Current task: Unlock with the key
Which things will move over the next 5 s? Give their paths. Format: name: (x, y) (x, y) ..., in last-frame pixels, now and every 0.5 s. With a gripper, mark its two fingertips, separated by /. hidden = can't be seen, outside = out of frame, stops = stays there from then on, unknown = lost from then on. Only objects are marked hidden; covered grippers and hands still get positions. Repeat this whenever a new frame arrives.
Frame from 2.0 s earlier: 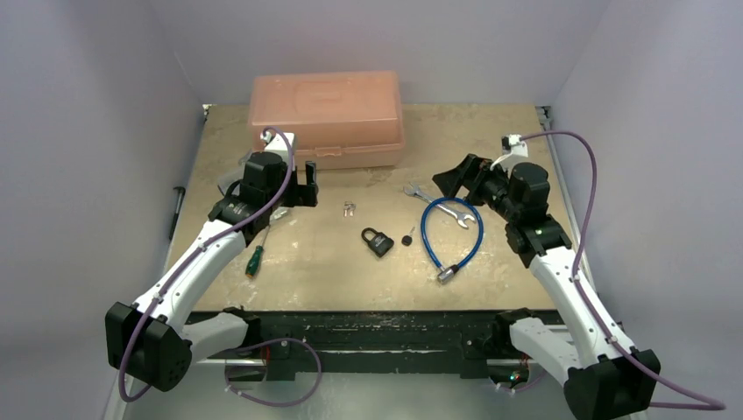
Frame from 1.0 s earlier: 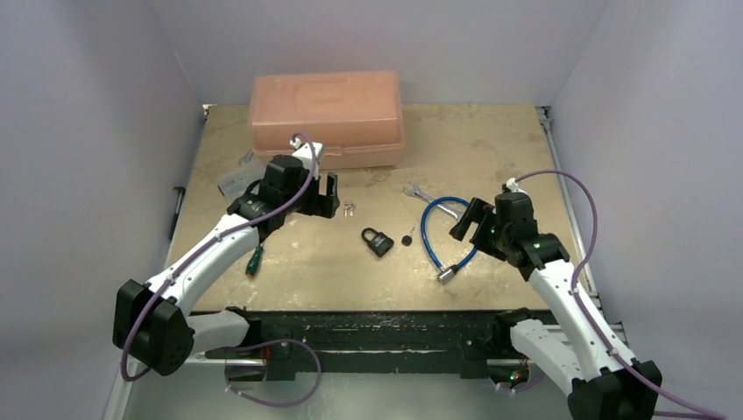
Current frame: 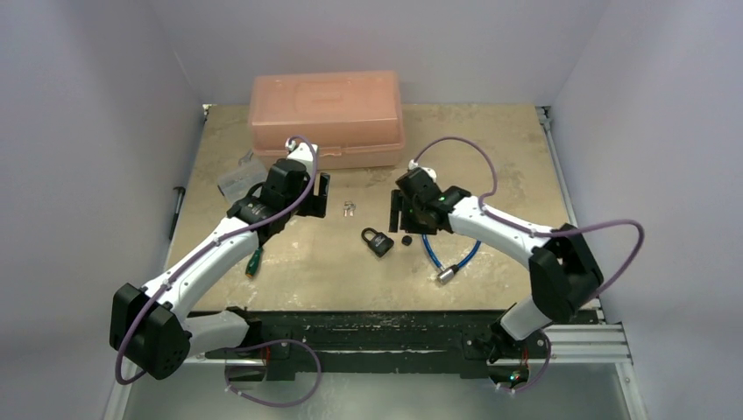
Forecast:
black padlock: (377, 241) (377, 241) (377, 241) (377, 241) (377, 241) (374, 242) (365, 239) (355, 235) (365, 228) (373, 224) (374, 227)
robot's left gripper: (295, 195)/(324, 201) (295, 195)/(324, 201) (295, 195)/(324, 201) (295, 196)/(323, 201) (294, 196)/(323, 202) (294, 196)/(322, 201) (293, 194)/(322, 200) (293, 191)/(322, 196) (296, 191)/(325, 197) (335, 199)/(357, 206) (365, 207)/(371, 211)
robot's right gripper: (392, 228)/(417, 230) (398, 234)/(421, 239) (372, 226)/(404, 224) (368, 242)/(396, 228) (368, 250)/(392, 236) (368, 249)/(385, 240) (352, 240)/(372, 240) (343, 236)/(361, 241) (354, 229)/(376, 225) (365, 231)/(384, 218) (366, 229)/(384, 214)

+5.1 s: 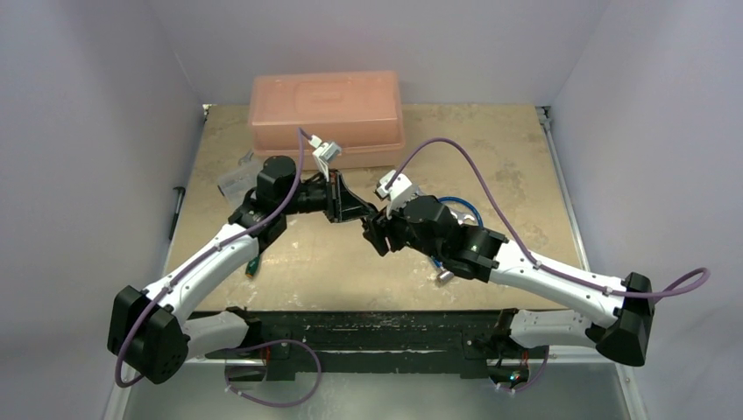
black padlock: (374, 229) (371, 229) (371, 226) (365, 228) (357, 229) stops
robot's left gripper: (372, 209)/(373, 210) (373, 216)/(374, 217) (373, 207)/(373, 209) (360, 189)/(371, 208) (281, 187)/(317, 190) (255, 209)/(293, 209) (250, 210)/(289, 209) stops
robot's right gripper: (366, 231)/(384, 215) (372, 216)/(398, 194) (375, 234)/(384, 219) (374, 227)/(378, 223) (359, 227)/(369, 225) (344, 227)/(353, 224) (350, 234)/(359, 231) (345, 233)/(363, 229) (344, 221)/(365, 218) (391, 219)/(418, 227) (392, 230)/(415, 237)

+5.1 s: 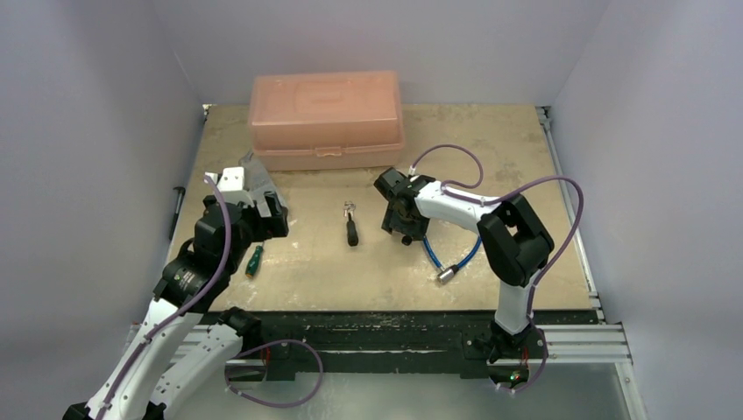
black-headed key: (407, 238) (408, 237) (408, 237) (410, 237) (410, 237) (410, 238) (405, 229) (400, 213) (399, 202) stops
robot's left gripper: (247, 210)/(285, 208) (246, 210)/(285, 208) (246, 210)/(285, 209) (246, 210)/(285, 209) (246, 210)/(285, 208) (246, 210)/(285, 208) (260, 208)/(296, 211) (297, 200)/(326, 206) (335, 198)/(355, 205) (373, 208)/(392, 217) (384, 197)/(398, 203)
robot's right gripper: (393, 231)/(415, 237) (398, 232)/(416, 238) (401, 232)/(420, 239) (407, 233)/(422, 239) (408, 234)/(418, 238) (408, 234)/(416, 238) (403, 224)/(411, 228) (399, 203)/(406, 209) (401, 198)/(406, 205) stops

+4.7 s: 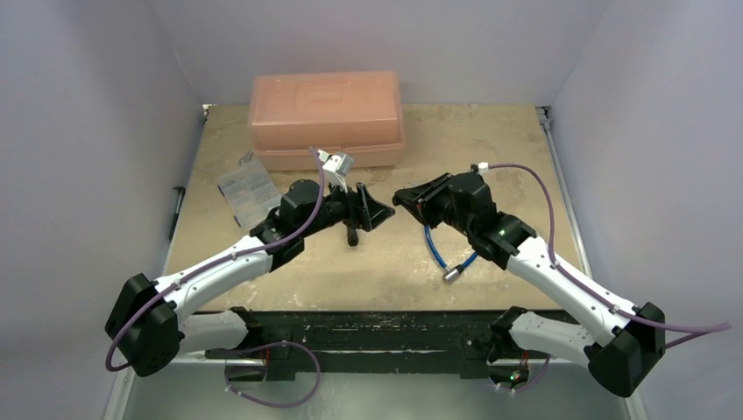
black-headed key: (397, 201) (396, 200) (395, 198) (388, 199) (355, 204) (322, 209) (301, 213) stops
robot's left gripper: (377, 203)/(393, 210) (386, 196)/(398, 201) (396, 197)/(398, 197) (389, 196)/(391, 197) (344, 195)/(346, 195) (306, 203)/(308, 203) (297, 216)/(299, 217) stops
robot's right gripper: (400, 192)/(403, 200) (397, 194)/(400, 202) (396, 193)/(400, 201) (391, 188)/(403, 213) (379, 181)/(404, 198) (359, 193)/(391, 196) (337, 214)/(368, 208) (341, 230)/(367, 224) (343, 228)/(364, 224) (347, 228)/(357, 227) (353, 232)/(363, 231)

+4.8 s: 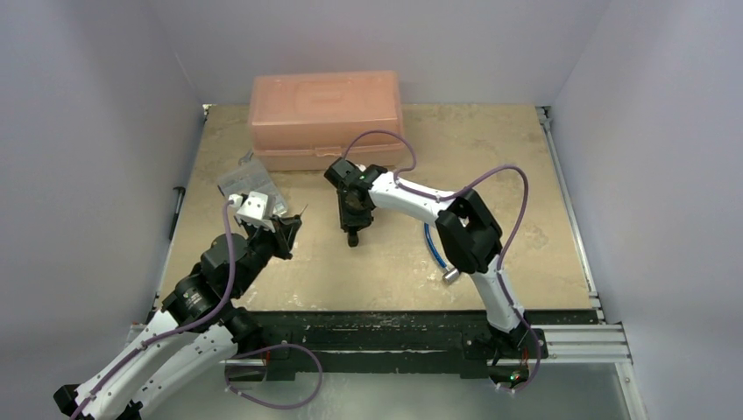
black padlock: (353, 232) (383, 234) (394, 231) (395, 231) (395, 233) (404, 234) (405, 237) stops
black-headed key: (301, 215) (309, 218) (323, 218) (337, 221) (351, 224) (365, 227) (376, 238) (387, 249) (393, 250) stops
robot's left gripper: (297, 219)/(300, 220) (304, 221)/(306, 222) (320, 222)/(322, 223) (332, 222)/(334, 224) (346, 226)/(348, 227) (360, 229)/(362, 230) (379, 249)/(380, 251) (385, 251)/(387, 252) (390, 251)/(392, 252) stops
robot's right gripper: (348, 229)/(358, 228) (381, 229)/(391, 231) (392, 224)/(402, 228) (397, 217)/(407, 222) (395, 226)/(404, 232) (404, 230)/(413, 237) (405, 234)/(414, 241) stops

